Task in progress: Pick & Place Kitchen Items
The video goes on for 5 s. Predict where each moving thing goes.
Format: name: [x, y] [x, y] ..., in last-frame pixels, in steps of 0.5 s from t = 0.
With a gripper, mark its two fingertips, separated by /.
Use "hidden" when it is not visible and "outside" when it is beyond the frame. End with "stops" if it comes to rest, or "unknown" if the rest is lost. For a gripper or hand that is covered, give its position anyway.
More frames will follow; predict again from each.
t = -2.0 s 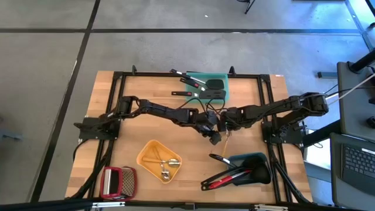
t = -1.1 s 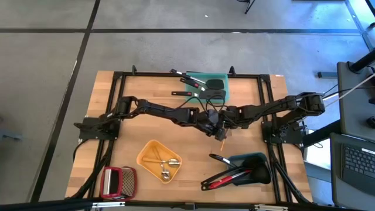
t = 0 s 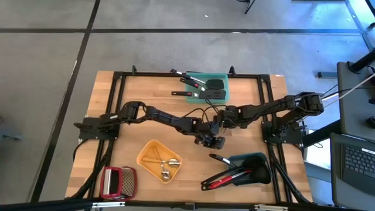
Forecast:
yellow-handled spoon: [224, 139] [215, 138] [197, 133] [183, 143] [169, 153] [155, 162] [162, 162] stops
robot's left gripper: [219, 147]/[221, 147] [208, 145]/[208, 145] [184, 136]/[184, 136] [160, 138]/[160, 138] [146, 152]/[146, 152] [151, 156]/[150, 156] [156, 155]/[156, 156] [154, 154]/[153, 156] [152, 152]/[149, 160] [154, 134]/[154, 143] [168, 143]/[168, 143]
robot's right gripper: [225, 125]/[225, 125] [220, 125]/[224, 125] [216, 123]/[220, 121] [215, 123]/[218, 120] [214, 119]/[217, 116] [214, 118]/[217, 116] [214, 116]/[217, 114] [214, 116]/[217, 114] [214, 115]/[218, 113] [214, 116]/[217, 114] [216, 128]/[215, 127]

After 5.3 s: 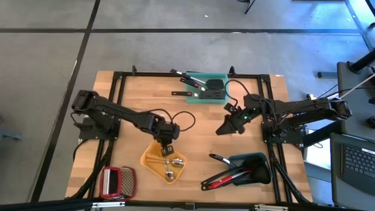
yellow-handled spoon: [163, 160] [161, 172] [158, 183] stops
yellow tray of spoons: [163, 162] [159, 173] [158, 183] stops
dark teal tray of ladles: [249, 169] [249, 169] [249, 169] [249, 169] [249, 169] [250, 171] [250, 175] [250, 177] [251, 182] stops
robot's left gripper: [170, 144]/[170, 144] [165, 154]/[165, 154] [160, 165]/[160, 165] [173, 150]/[173, 151] [177, 146]/[177, 146] [177, 146]/[177, 146] [177, 145]/[177, 145] [177, 145]/[177, 145] [178, 145]/[178, 145] [182, 137]/[182, 137] [183, 133]/[183, 133]
robot's right gripper: [217, 134]/[216, 133] [216, 135]/[216, 135] [217, 136]/[217, 136] [229, 136]/[229, 136] [243, 149]/[243, 149] [248, 155]/[248, 154] [247, 157]/[248, 157] [237, 159]/[237, 159] [240, 163]/[240, 163] [234, 154]/[234, 154] [236, 159]/[236, 159]

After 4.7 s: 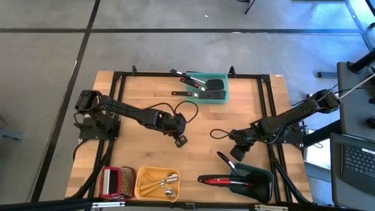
robot's left gripper: [183, 133]/[183, 133] [183, 133]/[183, 133] [183, 134]/[183, 134] [183, 133]/[183, 133] [198, 123]/[198, 123] [199, 113]/[199, 113] [201, 111]/[201, 111] [201, 108]/[201, 108] [202, 106]/[202, 106] [203, 106]/[203, 106] [208, 107]/[208, 107]
robot's right gripper: [234, 155]/[234, 155] [236, 161]/[236, 161] [236, 166]/[236, 166] [235, 167]/[235, 167] [236, 149]/[236, 149] [235, 125]/[235, 125] [249, 103]/[249, 103] [247, 107]/[247, 107] [238, 111]/[238, 111] stops

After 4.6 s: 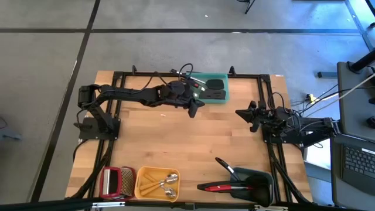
robot's left gripper: [204, 104]/[204, 104] [208, 108]/[208, 108] [185, 111]/[185, 111] [162, 112]/[162, 112] [151, 112]/[151, 112] [150, 116]/[150, 116] stops

